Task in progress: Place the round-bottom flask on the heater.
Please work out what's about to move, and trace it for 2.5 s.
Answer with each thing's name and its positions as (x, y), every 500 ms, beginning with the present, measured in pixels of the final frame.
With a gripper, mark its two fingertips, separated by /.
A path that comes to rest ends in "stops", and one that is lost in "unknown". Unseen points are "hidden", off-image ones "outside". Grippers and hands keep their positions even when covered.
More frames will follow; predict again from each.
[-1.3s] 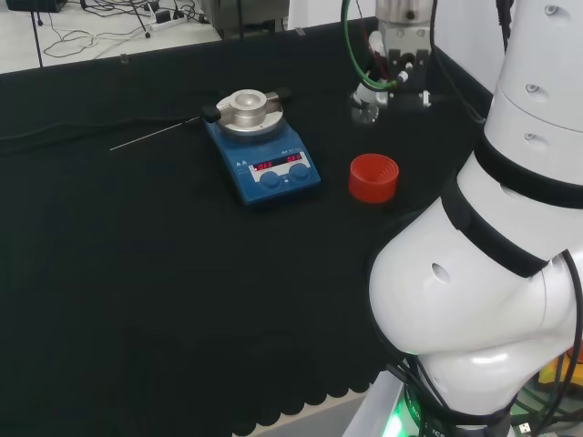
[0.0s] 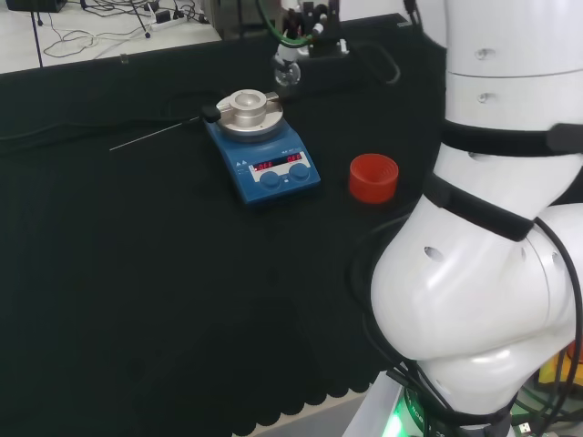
clear glass round-bottom flask: (287, 73) (261, 76) (250, 87) (248, 93) stops
robot gripper: (275, 60)/(288, 67) (251, 64)/(264, 69) (239, 75)/(253, 80) (240, 79)/(253, 85) (236, 80)/(250, 86) (234, 74)/(247, 81)

